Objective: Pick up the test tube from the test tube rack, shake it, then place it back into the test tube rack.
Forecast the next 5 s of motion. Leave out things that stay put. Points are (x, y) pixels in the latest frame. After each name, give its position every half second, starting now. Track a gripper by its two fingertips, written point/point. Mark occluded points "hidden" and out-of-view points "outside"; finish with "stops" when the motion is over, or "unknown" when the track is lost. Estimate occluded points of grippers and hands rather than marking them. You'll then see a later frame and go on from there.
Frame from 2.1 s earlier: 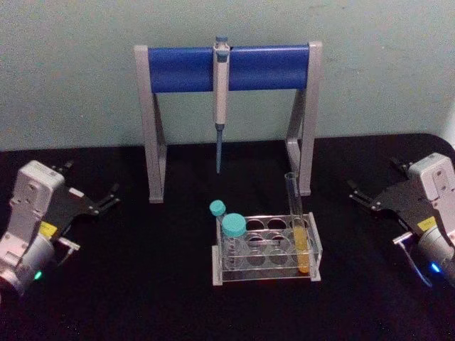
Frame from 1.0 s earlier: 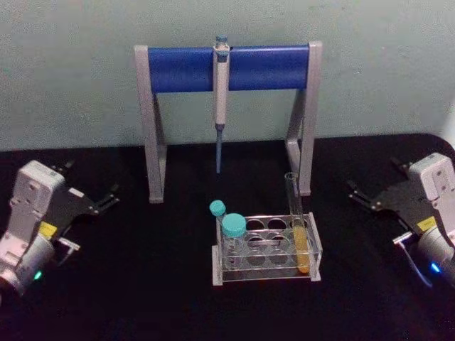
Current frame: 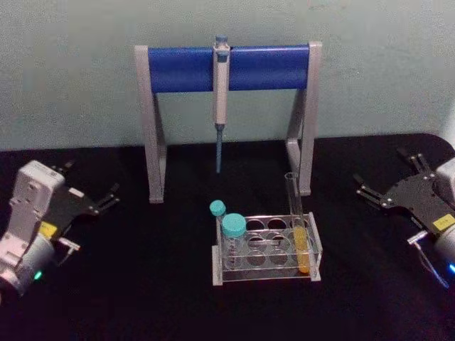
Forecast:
robot's right gripper: (359, 176)/(401, 150) (353, 184)/(392, 151) (321, 200)/(354, 163) (296, 210)/(323, 174) (284, 211)/(310, 178) (280, 211)/(304, 179) (280, 210)/(305, 179) (280, 210)/(305, 178) (282, 205)/(301, 181) (289, 198)/(296, 189) (290, 197)/(296, 190)

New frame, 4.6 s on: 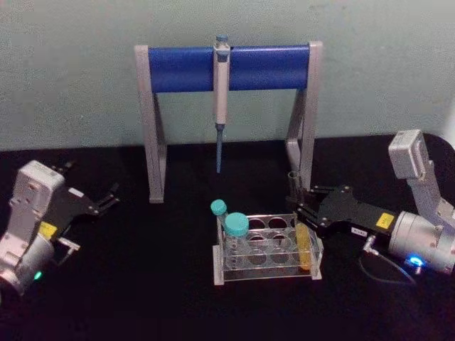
glass test tube with yellow liquid: (300, 221) (301, 218) (302, 216) (305, 205) (310, 190) (309, 171) (303, 151) (301, 138) (311, 154) (315, 164) (310, 164)
robot's right gripper: (290, 197)/(296, 190) (290, 197)/(296, 189) (291, 197)/(297, 189) (303, 174)/(310, 167) (308, 158)/(314, 151) (315, 145)/(323, 138) (314, 118)/(322, 111) (292, 113)/(299, 106) (291, 138)/(298, 130) (315, 126)/(323, 118) (300, 107)/(309, 100)

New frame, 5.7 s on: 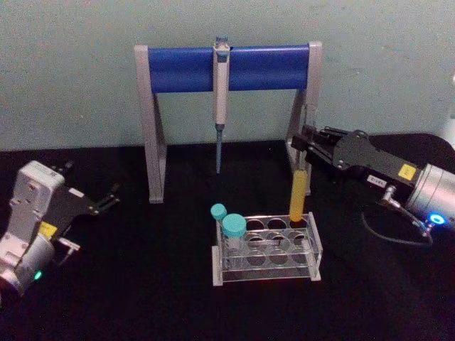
glass test tube with yellow liquid: (303, 163) (320, 153) (302, 142) (295, 162) (317, 157) (306, 152) (300, 158) (311, 175) (311, 184) (310, 193) (309, 202)
robot's right gripper: (298, 135)/(304, 128) (314, 125)/(322, 117) (299, 111)/(307, 105) (287, 134)/(293, 127) (317, 133)/(324, 126) (299, 115)/(306, 108) (297, 133)/(303, 126) (308, 149)/(314, 141) (306, 168)/(313, 160) (304, 173)/(310, 165) (303, 176)/(309, 169)

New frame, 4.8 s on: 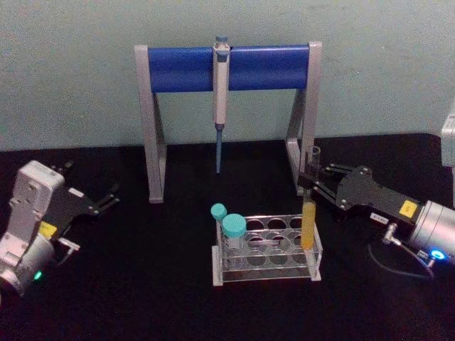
glass test tube with yellow liquid: (310, 198) (308, 207) (308, 212) (307, 216) (306, 220) (305, 223) (304, 224) (301, 224) stops
robot's right gripper: (304, 173)/(310, 166) (301, 182)/(307, 175) (304, 186)/(310, 179) (302, 191)/(308, 183) (299, 196)/(305, 189) (298, 201)/(304, 194) (297, 202)/(303, 194) (298, 202)/(303, 195) (292, 208)/(306, 189) (288, 214)/(311, 184) (292, 201)/(318, 169)

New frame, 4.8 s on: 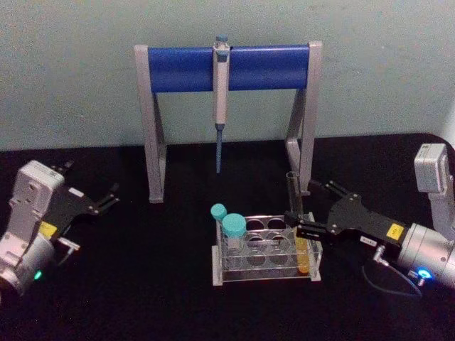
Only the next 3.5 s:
robot's right gripper: (288, 213)/(312, 183) (327, 156)/(363, 131) (352, 172)/(394, 158) (350, 185)/(391, 172) stops

